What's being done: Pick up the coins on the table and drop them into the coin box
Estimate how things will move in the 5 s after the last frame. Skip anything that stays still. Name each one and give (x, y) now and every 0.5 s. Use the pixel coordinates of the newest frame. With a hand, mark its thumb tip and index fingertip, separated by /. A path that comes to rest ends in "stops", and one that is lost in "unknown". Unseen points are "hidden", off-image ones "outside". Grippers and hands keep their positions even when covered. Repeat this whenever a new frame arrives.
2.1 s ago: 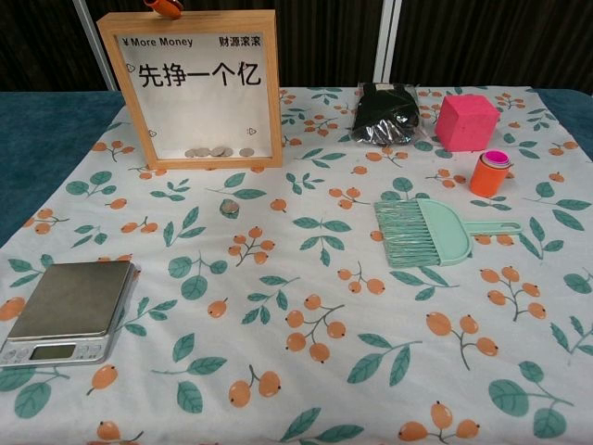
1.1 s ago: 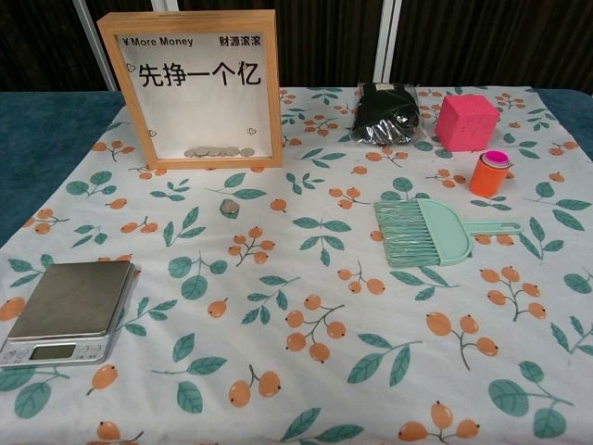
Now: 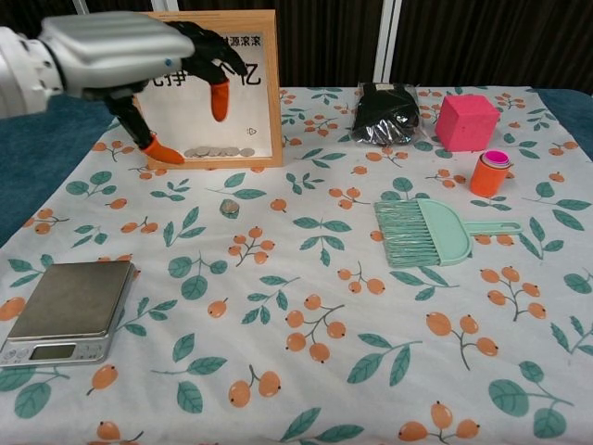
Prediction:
five-fingered robot hand: (181, 160)/(220, 118) (237, 186)/(294, 152) (238, 185)/(291, 153) (228, 185)/(265, 156) (233, 197)/(258, 174) (234, 206)/(257, 187) (233, 210)/(252, 194) (232, 212)/(250, 195) (230, 212)/(247, 195) (225, 211)/(242, 194) (221, 209)/(239, 192)

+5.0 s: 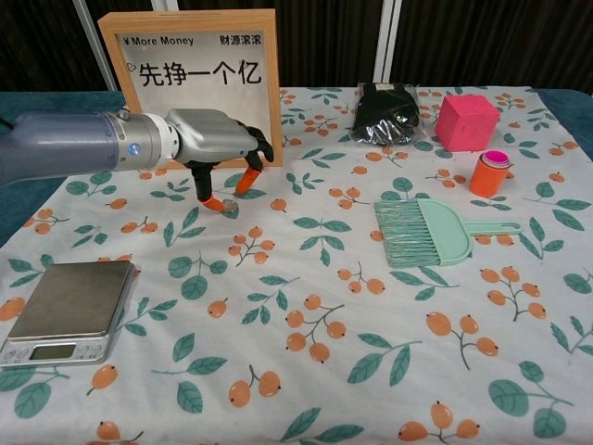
silver coin: (230, 206) (230, 205) (228, 206) (226, 206) (225, 204) (224, 202) (255, 197) (331, 91) hidden hidden hidden
five-fingered robot hand: (221, 209)/(239, 192) (225, 212)/(241, 195) (226, 214)/(240, 198) (227, 214)/(233, 202) (227, 212)/(228, 202) (226, 209)/(227, 199) (258, 203)/(258, 193) (335, 99)/(333, 87) outside outside outside

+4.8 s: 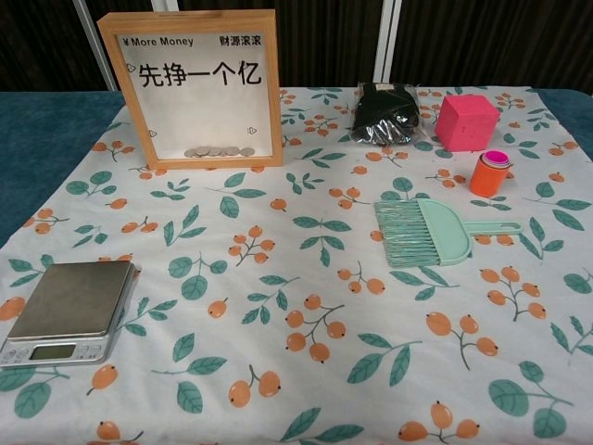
five-fingered robot hand: outside outside (188, 3)/(190, 0) (188, 7)/(190, 0) (190, 8)/(191, 0) (191, 11)/(192, 2) stops

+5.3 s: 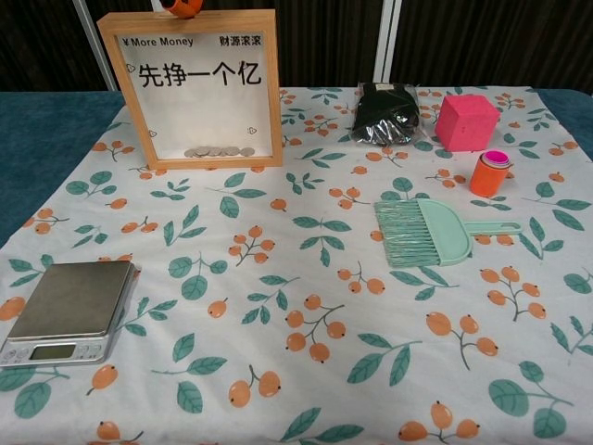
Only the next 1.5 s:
silver coin: (193, 13) (218, 150) stops
five-fingered robot hand: (193, 15)/(196, 7) (185, 0)/(190, 0) outside outside

